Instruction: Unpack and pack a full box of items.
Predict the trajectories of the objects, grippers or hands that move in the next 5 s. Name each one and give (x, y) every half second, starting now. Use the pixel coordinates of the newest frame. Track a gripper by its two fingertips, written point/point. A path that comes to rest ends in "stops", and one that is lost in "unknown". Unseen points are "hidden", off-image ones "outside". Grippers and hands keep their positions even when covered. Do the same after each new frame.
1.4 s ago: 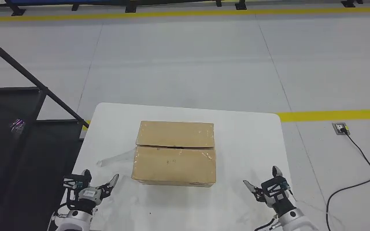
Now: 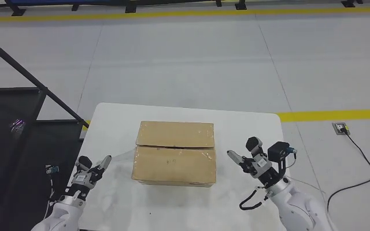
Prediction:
robot's left gripper: (84, 158)/(111, 157) (96, 155)/(120, 155) (99, 152)/(120, 153) (101, 151)/(120, 151) (112, 160)/(130, 174) (119, 178)/(135, 202) (120, 178)/(136, 203) (122, 179)/(138, 204) (122, 180)/(139, 203) (123, 180)/(141, 202) (124, 180)/(143, 203)
robot's right gripper: (227, 153)/(250, 139) (217, 158)/(226, 145) (216, 159)/(217, 149) (224, 180)/(213, 160) outside/(206, 193) (211, 220)/(205, 187) (220, 196)/(208, 172) (212, 189)/(203, 170) (203, 166)/(197, 161) (198, 145)/(199, 154) (200, 115)/(205, 126)

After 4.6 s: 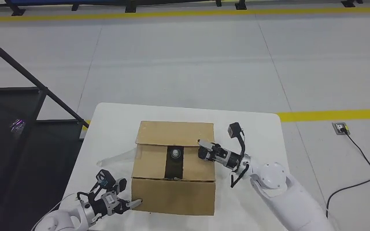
robot's left gripper: (124, 180)/(142, 203) (124, 181)/(143, 203) (124, 182)/(144, 204) (125, 184)/(145, 206) (118, 181)/(139, 201) (98, 178)/(119, 193) (96, 178)/(115, 192) (93, 172)/(111, 179) (95, 174)/(112, 181) (101, 174)/(119, 185) (116, 172)/(137, 186)
robot's right gripper: (199, 140)/(200, 150) (200, 108)/(208, 120) (197, 95)/(209, 108) (195, 99)/(207, 112) (189, 95)/(195, 106) (160, 128)/(169, 133) (150, 138)/(163, 142) (163, 129)/(179, 139) (157, 131)/(170, 141) (148, 128)/(158, 135) (129, 130)/(142, 133)

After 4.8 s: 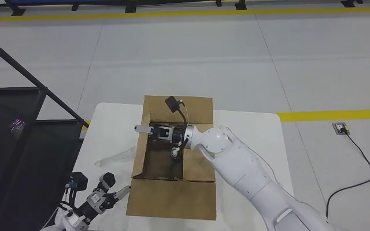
robot's left gripper: (110, 174)/(130, 189) (115, 166)/(136, 174) (102, 164)/(121, 165) (93, 168)/(112, 165) (94, 173)/(117, 170) (98, 174)/(122, 171) (95, 173)/(117, 170) (85, 171)/(102, 170) (83, 170)/(100, 171) (82, 163)/(95, 164) (118, 152)/(126, 154)
robot's right gripper: (136, 127)/(148, 132) (121, 135)/(134, 135) (113, 145)/(127, 139) (118, 140)/(137, 132) (137, 138)/(154, 132) (137, 142)/(153, 133) (136, 142)/(152, 132) (132, 155)/(150, 138) (132, 160)/(152, 141) (135, 166)/(153, 142) (170, 171)/(185, 139)

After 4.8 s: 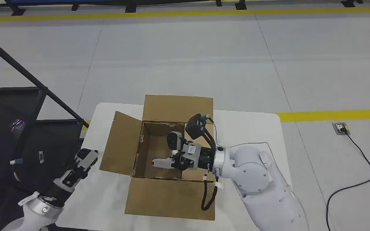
robot's left gripper: (90, 152)/(96, 153) (156, 159)/(173, 161) (169, 161)/(186, 157) (178, 160)/(193, 154) (185, 159)/(199, 154) (188, 155)/(200, 151) (208, 150)/(222, 147) (223, 154)/(244, 151) (227, 157)/(249, 154) (210, 141)/(224, 133) (144, 131)/(143, 120)
robot's right gripper: (153, 165)/(169, 137) (190, 185)/(204, 147) (200, 187)/(213, 150) (215, 190)/(221, 151) (218, 193)/(224, 153) (220, 189)/(232, 149) (239, 187)/(256, 152) (253, 184)/(272, 157) (259, 182)/(280, 156) (245, 176)/(274, 143) (204, 164)/(225, 129)

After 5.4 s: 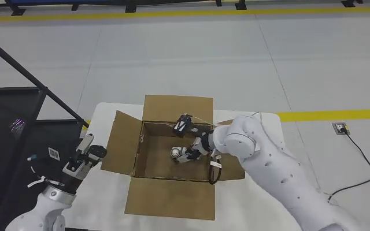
dark blue spray can: (176, 154) (176, 154) (176, 154) (168, 151) (189, 147) (247, 143) (274, 149) (269, 157) (267, 159) (265, 160) hidden
small white bottle: (188, 152) hidden hidden hidden hidden (184, 164) (181, 171) (179, 175) stops
robot's right gripper: (178, 163)/(194, 134) (166, 165)/(184, 137) (167, 164)/(182, 142) (164, 156)/(169, 149) (165, 149)/(171, 140) (253, 129)/(265, 125) (267, 149)/(277, 147) (265, 153)/(274, 152) (261, 157)/(272, 156) (253, 154)/(284, 152) (226, 135)/(265, 115)

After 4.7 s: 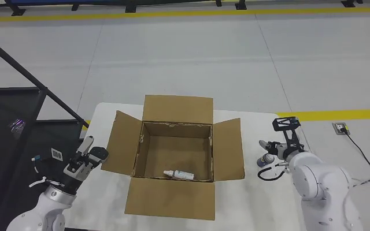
small white bottle: (179, 175) (179, 175) (179, 175) (179, 175) (180, 176) (179, 172) (180, 169) hidden hidden hidden (158, 142)
robot's left gripper: (103, 149)/(89, 137) (103, 156)/(91, 143) (97, 157)/(81, 146) (98, 151)/(81, 139) (95, 148)/(76, 135) (94, 147)/(75, 133) (94, 146)/(76, 132) (94, 146)/(76, 131) (95, 144)/(78, 130) (100, 141)/(83, 128) (104, 141)/(89, 129)
robot's right gripper: (257, 143)/(295, 139) (193, 144)/(223, 114) (170, 163)/(188, 134) (169, 177)/(186, 151) (175, 183)/(192, 157) (176, 171)/(193, 145) (177, 178)/(193, 152) (181, 169)/(189, 156) (169, 158)/(172, 154) (151, 154)/(153, 150) (159, 149)/(163, 144)

